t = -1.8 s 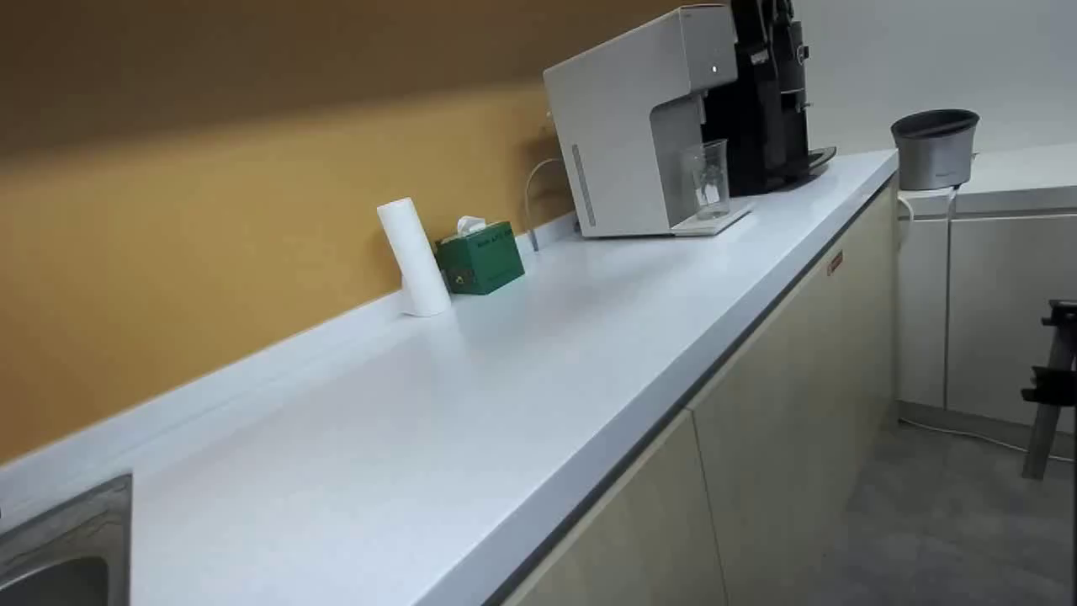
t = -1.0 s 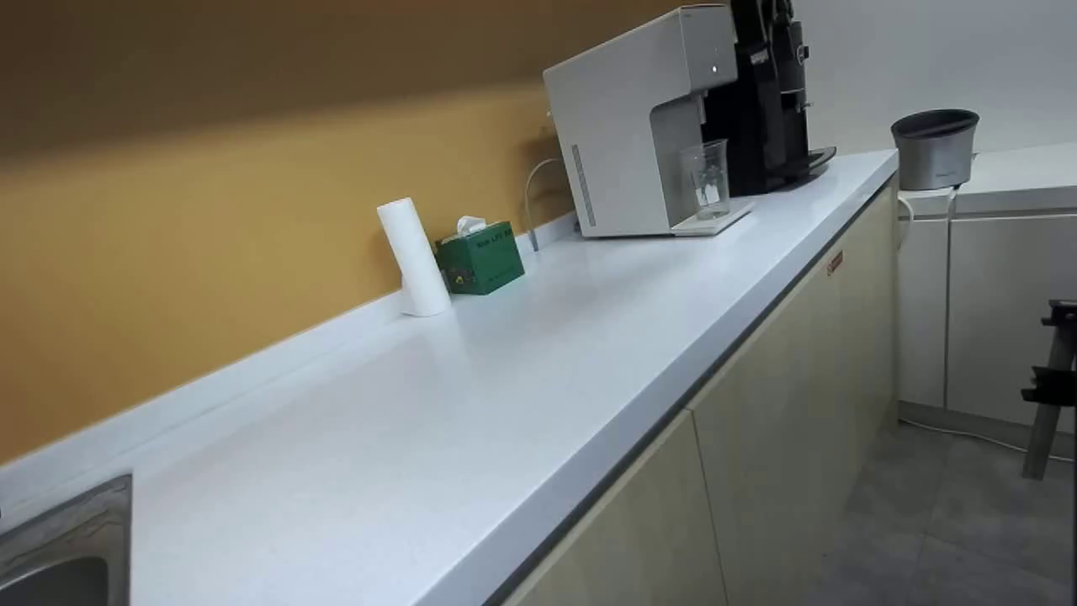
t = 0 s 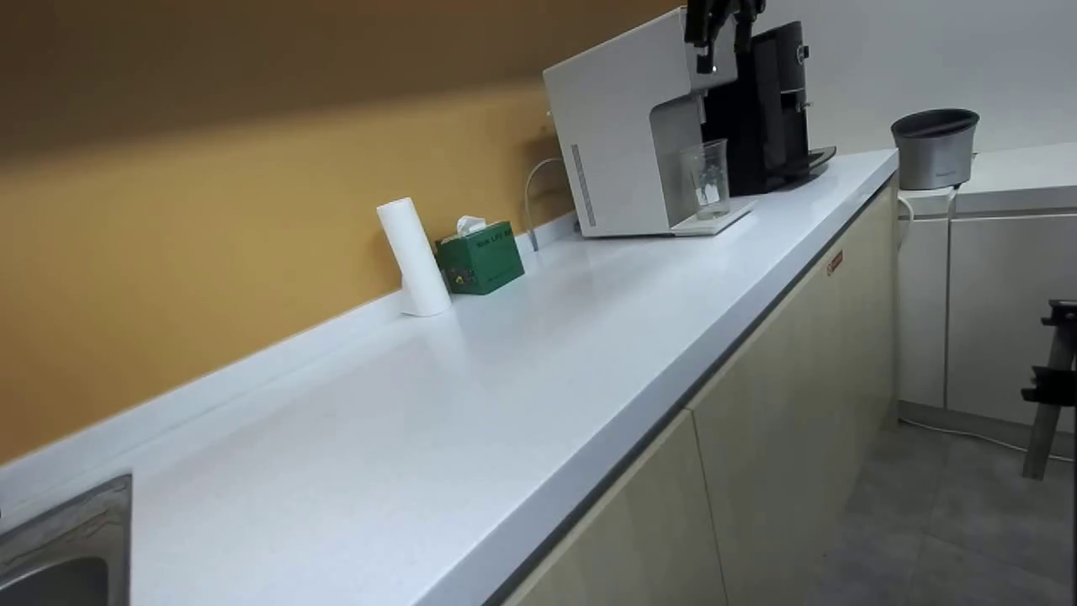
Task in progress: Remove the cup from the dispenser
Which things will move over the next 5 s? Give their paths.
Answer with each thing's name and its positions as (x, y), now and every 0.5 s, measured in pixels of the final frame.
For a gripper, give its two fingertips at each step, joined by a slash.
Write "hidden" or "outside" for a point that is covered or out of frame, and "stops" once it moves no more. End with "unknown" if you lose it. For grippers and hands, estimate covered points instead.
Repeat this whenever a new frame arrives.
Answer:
gripper: (739, 50)/(706, 72) (736, 31)/(699, 56) (740, 32)/(703, 58) (741, 43)/(704, 69) (767, 49)/(730, 75) (766, 59)/(727, 83) (759, 91)/(718, 109) (756, 100)/(714, 116) (756, 111)/(715, 128) (750, 120)/(710, 137) (742, 121)/(703, 139)

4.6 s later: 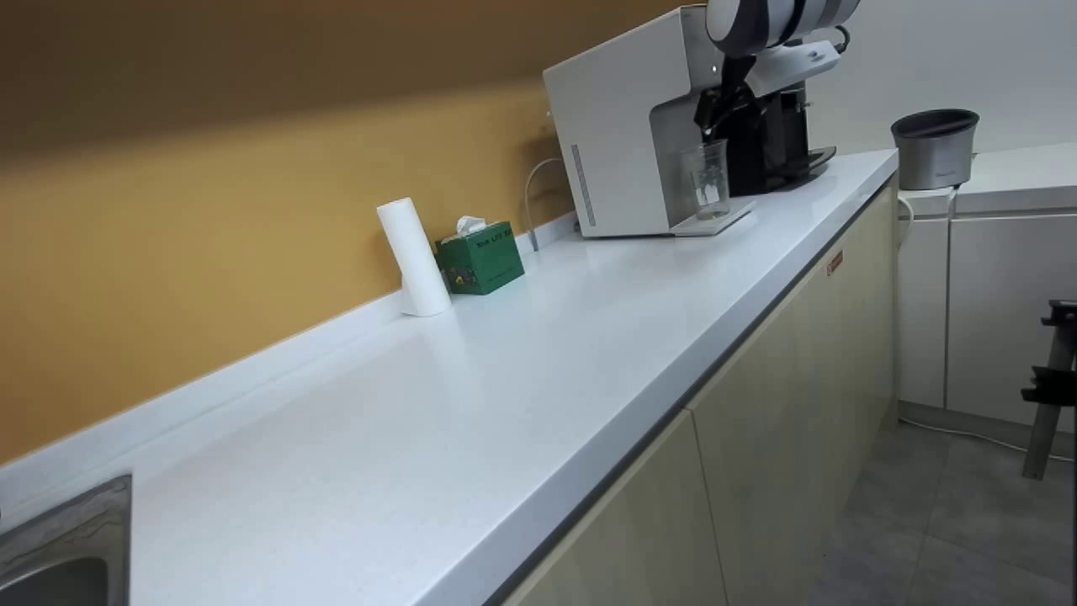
clear plastic cup: (707, 178) (709, 177) (712, 176) (714, 175) (714, 175) (714, 175) (714, 175) (724, 168) (738, 163) (773, 175) (789, 184)
gripper: (749, 121)/(709, 138) (740, 121)/(702, 139) (734, 118)/(696, 136) (739, 115)/(701, 134) (752, 108)/(713, 126) (754, 116)/(715, 134) (743, 129)/(718, 141) (733, 142)/(728, 144) (748, 130)/(746, 131) (794, 145)/(792, 146) (783, 153)/(782, 153)

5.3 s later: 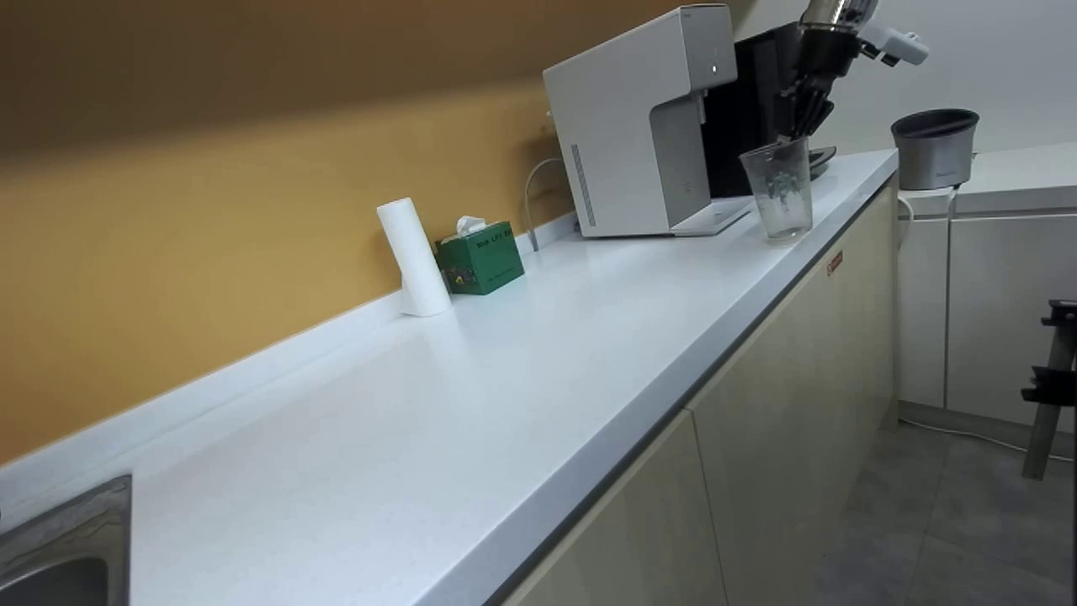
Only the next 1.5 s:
clear plastic cup: (779, 187) (768, 193) (757, 199) (756, 200)
gripper: (782, 158)/(780, 159) (775, 164)/(773, 164) (773, 163)/(764, 163) (778, 146)/(759, 150)

